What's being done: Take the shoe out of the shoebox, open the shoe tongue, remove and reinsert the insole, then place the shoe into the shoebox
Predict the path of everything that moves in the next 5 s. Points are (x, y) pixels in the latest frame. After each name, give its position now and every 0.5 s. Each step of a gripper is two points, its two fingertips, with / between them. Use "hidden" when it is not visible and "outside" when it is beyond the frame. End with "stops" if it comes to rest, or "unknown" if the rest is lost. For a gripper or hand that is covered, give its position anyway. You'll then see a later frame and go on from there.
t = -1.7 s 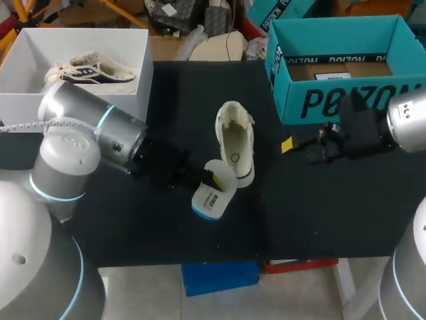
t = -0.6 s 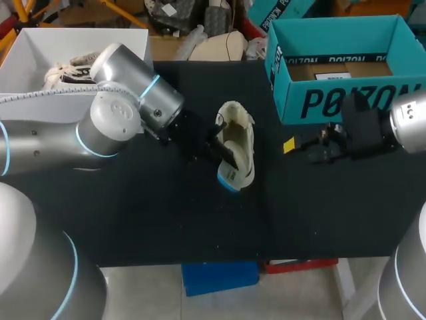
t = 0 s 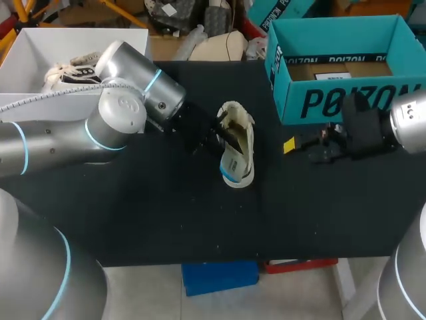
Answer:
white insole with blue heel: (234, 156) (234, 159) (233, 162) (234, 156) (236, 151) (236, 147) stops
robot's left gripper: (242, 155)/(237, 160) (242, 155)/(230, 167) (238, 166)/(227, 177) (229, 169)/(227, 171) (232, 162)/(231, 164) (234, 153)/(233, 155) (234, 157)/(232, 158) (238, 160)/(235, 161) (252, 137)/(230, 152) (238, 149)/(227, 154) (230, 160)/(230, 160)

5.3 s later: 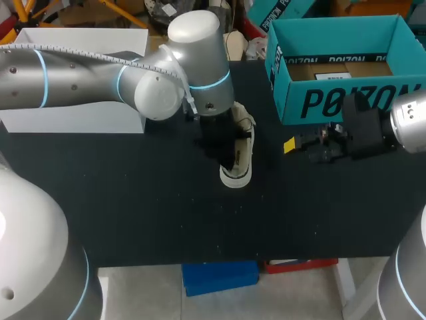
robot's left gripper: (230, 169)/(230, 169) (239, 170)/(239, 170) (237, 121)/(237, 121) (210, 81)/(210, 81) (229, 90)/(229, 90) (238, 113)/(238, 113) (234, 131)/(234, 131) (229, 117)/(228, 119) (187, 115)/(181, 133) (157, 117)/(149, 146) (155, 117)/(147, 148)

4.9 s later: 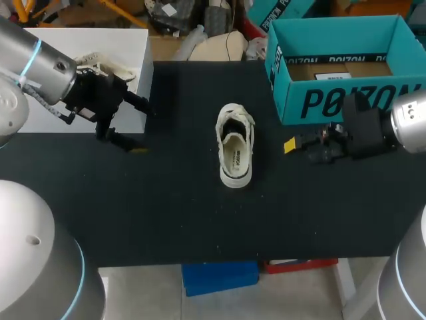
white insole with blue heel: (235, 147) (235, 147) (235, 147) (235, 147) (235, 147) (235, 147) (235, 147) (237, 147) (240, 146) (255, 125) hidden
black and white canvas shoe: (235, 145) (235, 145) (235, 145) (235, 145) (235, 145) (235, 145) (235, 145) (236, 144) (238, 143) (257, 113) (280, 76)
robot's right gripper: (285, 150)/(306, 160) (285, 150)/(306, 160) (280, 141)/(305, 149) (251, 128)/(283, 132) (238, 124)/(270, 124) (238, 130)/(269, 128) (245, 140)/(263, 139) (246, 145)/(258, 144) (254, 140)/(254, 140) (274, 103)/(274, 103) (288, 66)/(288, 65)

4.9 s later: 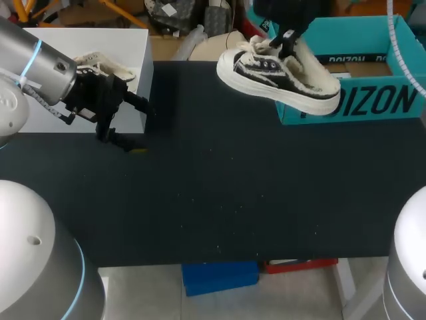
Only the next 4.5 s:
black and white canvas shoe: (279, 77) (284, 70) (312, 53) (340, 37) (349, 50) (352, 68) (347, 82) (344, 86) stops
robot's right gripper: (287, 68)/(288, 68) (287, 62)/(287, 61) (310, 46)/(310, 46) (338, 27)/(337, 27) (347, 42)/(347, 42) (348, 63)/(348, 62) (344, 79)/(344, 78) (346, 81)/(346, 73) (353, 64)/(356, 54) (326, 57)/(336, 50)

